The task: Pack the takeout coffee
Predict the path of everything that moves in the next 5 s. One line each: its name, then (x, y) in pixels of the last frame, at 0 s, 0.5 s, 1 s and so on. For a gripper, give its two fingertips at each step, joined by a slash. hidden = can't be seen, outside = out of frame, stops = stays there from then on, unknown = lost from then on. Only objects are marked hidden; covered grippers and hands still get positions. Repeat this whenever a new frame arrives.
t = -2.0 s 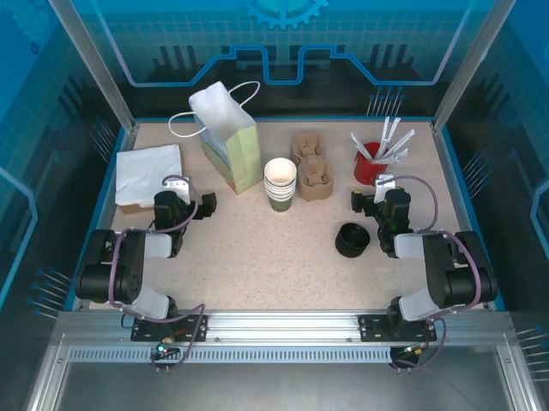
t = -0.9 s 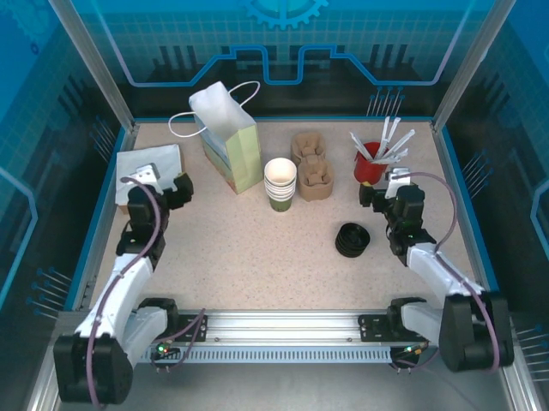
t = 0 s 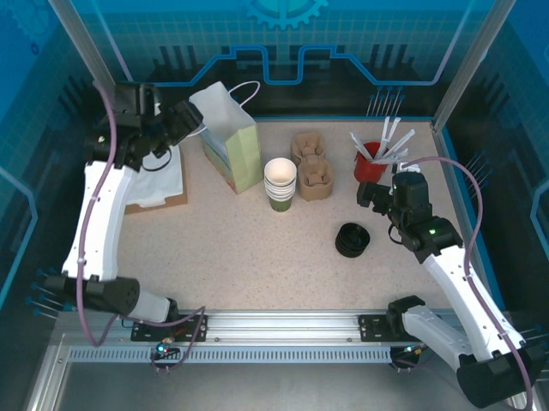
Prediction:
green paper bag with white handles: (226, 139) (226, 139) (226, 139) (219, 142) (213, 144) stops
green paper cup: (280, 177) (280, 177) (280, 177) (280, 177) (280, 177) (280, 177) (280, 177) (280, 177) (280, 177) (280, 176) (291, 189)
robot's left gripper: (171, 138)/(195, 118) (182, 120)/(205, 103) (186, 118)/(209, 103) (179, 123)/(201, 109) (170, 118)/(192, 104) (174, 117)/(198, 102) (172, 113)/(197, 98) (192, 152)/(218, 140) (198, 167)/(224, 155) (200, 167)/(225, 156) (203, 172)/(228, 161)
robot's right gripper: (367, 186)/(400, 193) (373, 188)/(408, 195) (364, 197)/(398, 200) (359, 196)/(392, 198) (349, 199)/(382, 198) (335, 196)/(368, 193) (306, 186)/(335, 188) (284, 171)/(301, 174) (291, 168)/(297, 169) (294, 170)/(296, 171) (296, 157)/(297, 157)

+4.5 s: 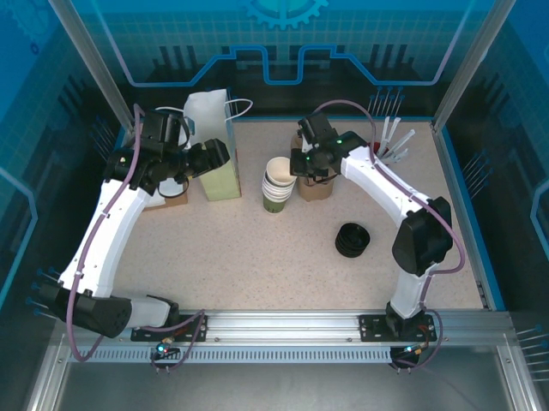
green paper cup: (280, 176) (291, 189) (302, 202) (293, 233) stops
black cup lid: (353, 236) (353, 236) (353, 236) (353, 236) (353, 236) (353, 236) (353, 236) (354, 235) (357, 231) (342, 195) (328, 183)
robot's left gripper: (200, 167)/(225, 156) (204, 172)/(228, 161) (220, 198)/(240, 186) (227, 230)/(248, 214) (228, 229)/(249, 214) (237, 230)/(258, 216) (240, 231)/(262, 218) (241, 230)/(263, 217) (243, 219)/(264, 208) (258, 172)/(276, 188) (296, 170)/(304, 209)
robot's right gripper: (294, 170)/(296, 170) (296, 157)/(298, 157) (321, 183)/(323, 183) (305, 223)/(306, 223) (299, 223)/(310, 221) (334, 215)/(350, 214) (333, 238)/(347, 237) (337, 239)/(345, 238) (343, 232)/(347, 232) (334, 191)/(336, 191) (324, 172)/(325, 173)

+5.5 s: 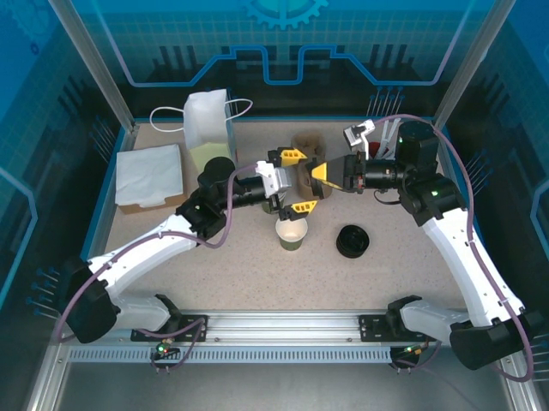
black cup lid: (316, 178) (314, 177) (313, 177) (303, 206) (296, 221) (292, 225) stops
robot's left gripper: (307, 160)/(316, 200) (308, 161)/(317, 194) (309, 164)/(316, 194) (303, 187)/(307, 217) (286, 211)/(287, 237) (286, 212)/(285, 236) (289, 213)/(286, 236) (290, 215)/(287, 237) (292, 214)/(288, 239) (292, 212)/(289, 238) (269, 187)/(284, 215)
robot's right gripper: (315, 174)/(315, 174) (313, 172)/(313, 173) (313, 173)/(313, 174) (319, 184)/(325, 189) (340, 215)/(354, 218) (345, 225)/(372, 229) (349, 226)/(379, 230) (352, 225)/(383, 229) (353, 226)/(384, 229) (351, 225)/(381, 229) (332, 221)/(354, 224)

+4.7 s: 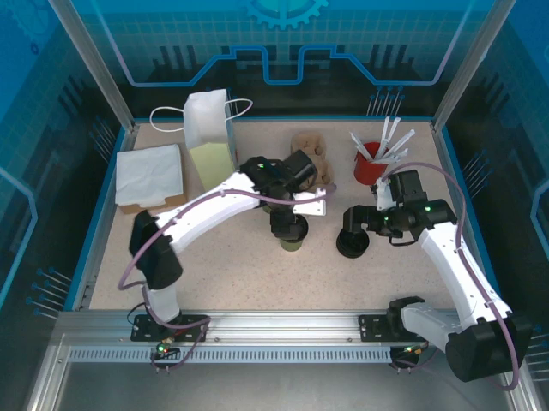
robot's left gripper: (292, 202)/(292, 232) (254, 201)/(276, 214) (264, 224)/(283, 219) (270, 227)/(287, 221) (272, 230)/(287, 225) (273, 230)/(287, 225) (274, 231)/(286, 226) (272, 232)/(286, 225) (264, 234)/(284, 226) (261, 234)/(280, 224) (269, 236)/(282, 228)
robot's right gripper: (347, 222)/(375, 226) (318, 228)/(340, 230) (304, 228)/(323, 229) (302, 225)/(319, 227) (302, 226)/(318, 228) (303, 227)/(317, 228) (303, 227)/(317, 228) (303, 226)/(317, 227) (300, 221)/(316, 221) (302, 223)/(316, 224) (302, 225)/(314, 226)

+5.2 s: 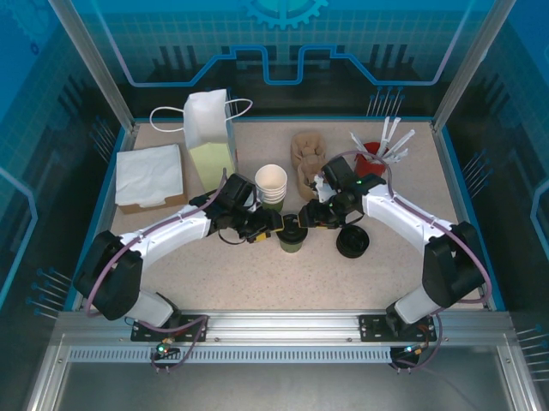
green paper cup: (292, 234) (292, 234) (292, 234) (292, 234) (292, 234) (292, 234) (293, 233) (325, 203) (342, 200) (353, 199) (353, 199)
black cup lid: (292, 229) (292, 229) (292, 229) (292, 229) (292, 229) (292, 229) (293, 229) (327, 199) (344, 195) (355, 192) (355, 193)
robot's left gripper: (269, 235)/(281, 229) (271, 235)/(281, 229) (263, 236)/(283, 225) (236, 216)/(259, 203) (224, 221)/(247, 207) (223, 221)/(247, 207) (223, 222)/(247, 208) (223, 222)/(247, 208) (222, 224)/(246, 211) (222, 224)/(246, 211) (209, 205)/(233, 190)
robot's right gripper: (302, 225)/(313, 226) (302, 226)/(313, 226) (301, 222)/(320, 221) (290, 229)/(318, 220) (281, 236)/(309, 221) (281, 239)/(307, 224) (283, 240)/(305, 226) (313, 208)/(338, 201) (340, 200)/(365, 197) (340, 199)/(369, 196) (348, 189)/(380, 186)

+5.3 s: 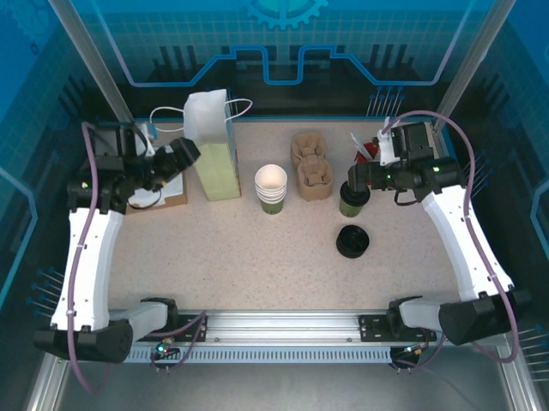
green paper bag with white handles: (212, 145) (212, 145) (212, 145) (213, 145) (214, 145) (215, 168) (217, 188) (222, 196) (228, 203) stops
robot's left gripper: (175, 170)/(197, 153) (161, 129)/(182, 117) (169, 131)/(192, 124) (175, 138)/(193, 134) (191, 134)/(192, 134) (181, 151)/(182, 151) (192, 189)/(193, 189) (200, 199)/(211, 193) (188, 188)/(210, 178) (183, 182)/(205, 173) (182, 180)/(203, 171)
robot's right gripper: (355, 178)/(388, 175) (353, 188)/(385, 185) (353, 193)/(385, 190) (352, 194)/(384, 191) (352, 194)/(384, 191) (349, 185)/(379, 178) (321, 169)/(341, 152) (318, 170)/(333, 159) (320, 175)/(332, 167) (324, 170)/(331, 166) (326, 168)/(329, 167)

